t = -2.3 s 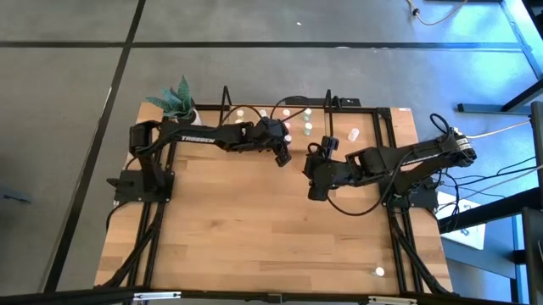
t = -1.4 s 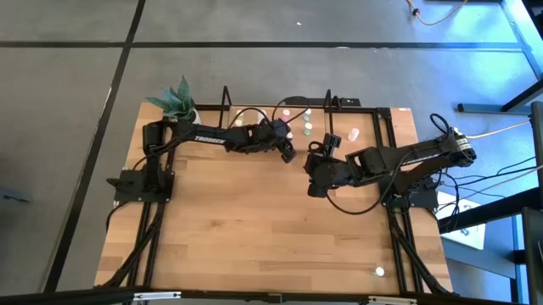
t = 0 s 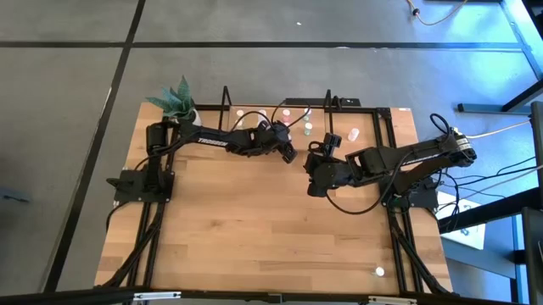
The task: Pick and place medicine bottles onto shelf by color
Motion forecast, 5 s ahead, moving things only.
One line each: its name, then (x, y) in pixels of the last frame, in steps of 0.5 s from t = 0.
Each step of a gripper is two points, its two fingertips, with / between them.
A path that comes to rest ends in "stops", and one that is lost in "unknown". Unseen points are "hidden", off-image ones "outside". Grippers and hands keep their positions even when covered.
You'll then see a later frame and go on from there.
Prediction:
robot's left gripper: (286, 136)/(291, 141) (285, 135)/(292, 142) (284, 133)/(291, 141) (278, 127)/(285, 137) (266, 144)/(271, 156) (263, 166)/(266, 179) (263, 165)/(266, 179) (260, 170)/(262, 184) (261, 183)/(262, 198) stops
robot's right gripper: (304, 166)/(309, 150) (304, 166)/(309, 150) (304, 166)/(309, 150) (304, 165)/(308, 150) (303, 166)/(308, 151) (297, 172)/(301, 157) (317, 211)/(315, 196) (359, 264)/(354, 248) (383, 282)/(382, 265) (383, 282)/(379, 265) (381, 282)/(376, 265)

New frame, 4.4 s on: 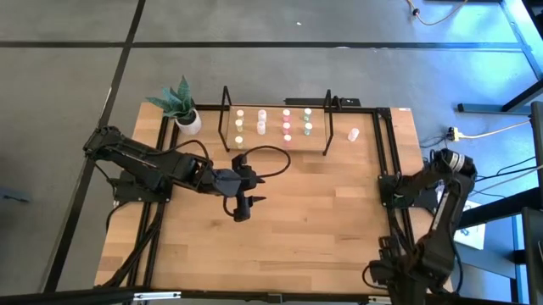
robot's left gripper: (264, 183)/(265, 198) (264, 183)/(265, 198) (264, 186)/(265, 200) (265, 199)/(264, 214) (266, 199)/(264, 214) (265, 201)/(263, 216) (265, 201)/(263, 216) (265, 201)/(263, 216) (266, 196)/(265, 211) (266, 184)/(266, 200) (269, 167)/(271, 181)
robot's right gripper: (385, 283)/(381, 265) (381, 282)/(376, 265) (381, 280)/(375, 264) (380, 282)/(375, 266) (381, 280)/(374, 264) (380, 278)/(375, 266) (378, 276)/(375, 269) (366, 271)/(364, 264) (350, 258)/(349, 251) (329, 223)/(330, 217) (315, 175)/(317, 168)

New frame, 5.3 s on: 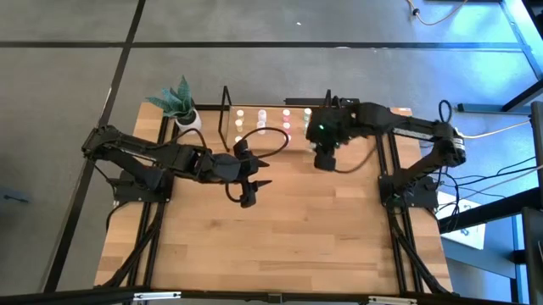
robot's left gripper: (269, 167)/(271, 181) (269, 162)/(272, 176) (269, 160)/(272, 174) (266, 149)/(271, 162) (266, 149)/(271, 162) (266, 151)/(271, 164) stops
robot's right gripper: (314, 151)/(315, 145) (308, 146)/(308, 140) (307, 145)/(308, 139) (307, 147)/(307, 141) (307, 148)/(307, 142) (306, 146)/(306, 140) (306, 146)/(306, 139) (307, 144)/(308, 134) (309, 146)/(310, 137) (304, 139)/(304, 130) (316, 116)/(319, 106)

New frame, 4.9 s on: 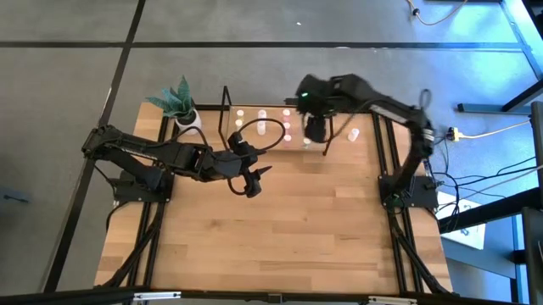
robot's right gripper: (310, 121)/(312, 111) (338, 116)/(342, 106) (350, 131)/(356, 123) (353, 132)/(362, 126) (355, 129)/(364, 125) (353, 131)/(362, 127) (349, 134)/(358, 132) (353, 133)/(363, 130) (354, 126)/(369, 121) (350, 136)/(363, 129) (350, 138)/(360, 128)

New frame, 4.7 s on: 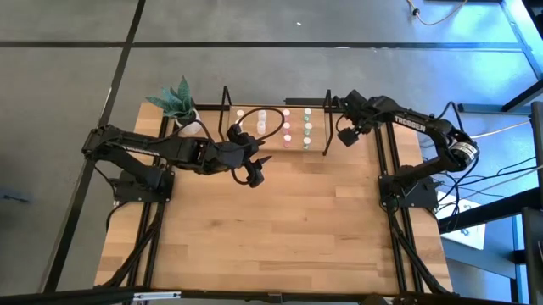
robot's left gripper: (265, 144)/(271, 156) (265, 144)/(271, 156) (265, 144)/(271, 156) (265, 144)/(271, 156) (265, 144)/(271, 156) (265, 144)/(271, 156) (265, 143)/(271, 156) (265, 145)/(271, 157) (256, 157)/(260, 171) (255, 170)/(257, 184) (254, 171)/(257, 185)
robot's right gripper: (352, 136)/(364, 127) (351, 138)/(360, 127) (350, 138)/(359, 128) (351, 137)/(357, 130) (353, 138)/(357, 133) (359, 147)/(363, 141) (356, 158)/(360, 151) (336, 170)/(339, 163) (307, 180)/(307, 172) (299, 188)/(298, 180) (299, 189)/(297, 181)

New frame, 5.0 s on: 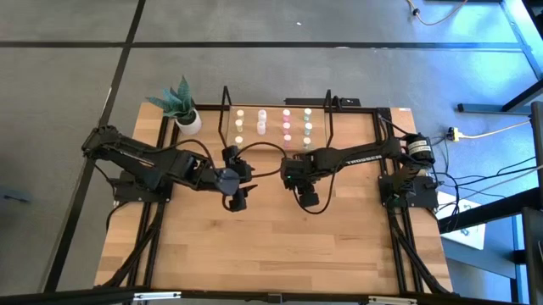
robot's left gripper: (254, 171)/(257, 185) (254, 171)/(257, 185) (254, 171)/(257, 185) (255, 171)/(257, 185) (255, 171)/(257, 185) (254, 170)/(257, 185) (254, 170)/(256, 185) (266, 169)/(270, 182) (288, 181)/(289, 194) (289, 177)/(290, 189) (292, 181)/(292, 193)
robot's right gripper: (299, 189)/(297, 181) (299, 189)/(297, 181) (295, 189)/(294, 181) (295, 190)/(293, 182) (294, 189)/(293, 176) (298, 189)/(296, 176) (302, 182)/(301, 168) (314, 168)/(314, 153) (322, 165)/(322, 149) stops

